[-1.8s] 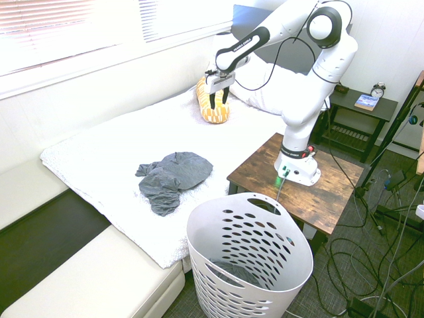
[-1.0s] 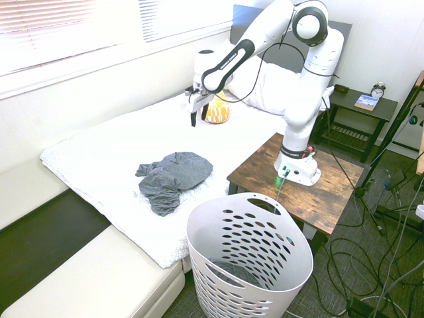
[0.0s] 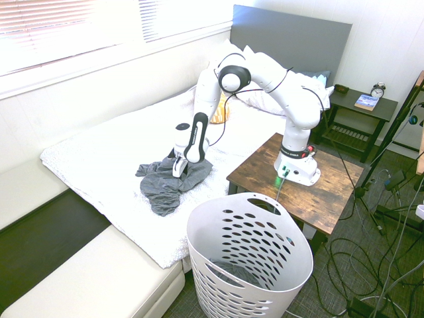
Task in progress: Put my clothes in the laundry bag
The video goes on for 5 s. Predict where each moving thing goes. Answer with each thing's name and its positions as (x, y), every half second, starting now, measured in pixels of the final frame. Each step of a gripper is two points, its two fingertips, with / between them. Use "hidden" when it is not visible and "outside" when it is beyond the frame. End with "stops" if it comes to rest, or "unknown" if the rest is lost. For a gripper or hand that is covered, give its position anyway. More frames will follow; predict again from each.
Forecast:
gray shirt: (172, 182) (172, 182) (172, 182) (172, 182) (169, 180) (166, 178) (159, 170) (184, 147) (206, 165) (220, 206) (235, 246)
robot gripper: (179, 184)/(185, 174) (181, 184)/(187, 175) (181, 181)/(185, 176) (181, 178)/(184, 176) (175, 171)/(177, 168) (168, 162)/(170, 159) (156, 145)/(159, 143) (194, 96)/(197, 93) (228, 108)/(229, 103) (250, 157)/(249, 150) (272, 205)/(269, 197)

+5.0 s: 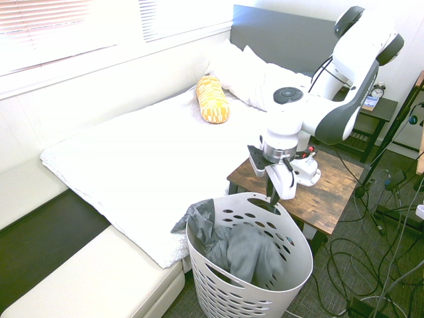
gray shirt: (235, 246) (224, 246) (215, 246) (215, 246) (215, 246) (215, 246) (217, 247) (218, 247) (218, 247) (221, 246) (227, 246)
robot gripper: (272, 205)/(269, 197) (234, 199)/(234, 194) (200, 194)/(203, 191) (187, 206)/(195, 194) (181, 223)/(190, 207) (185, 220)/(197, 204) (187, 220)/(200, 205) (189, 217)/(199, 206) (192, 213)/(198, 207) (199, 209)/(203, 206) (212, 205)/(215, 202)

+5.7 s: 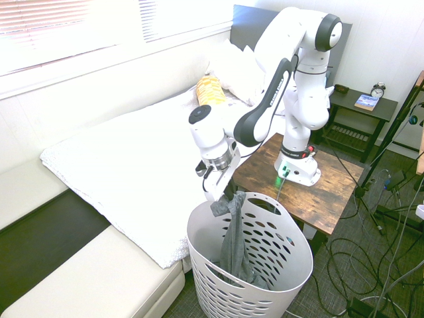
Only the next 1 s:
gray shirt: (236, 245) (230, 249) (236, 269)
robot gripper: (231, 199)/(234, 195) (231, 204)/(235, 199) (198, 177)/(204, 168)

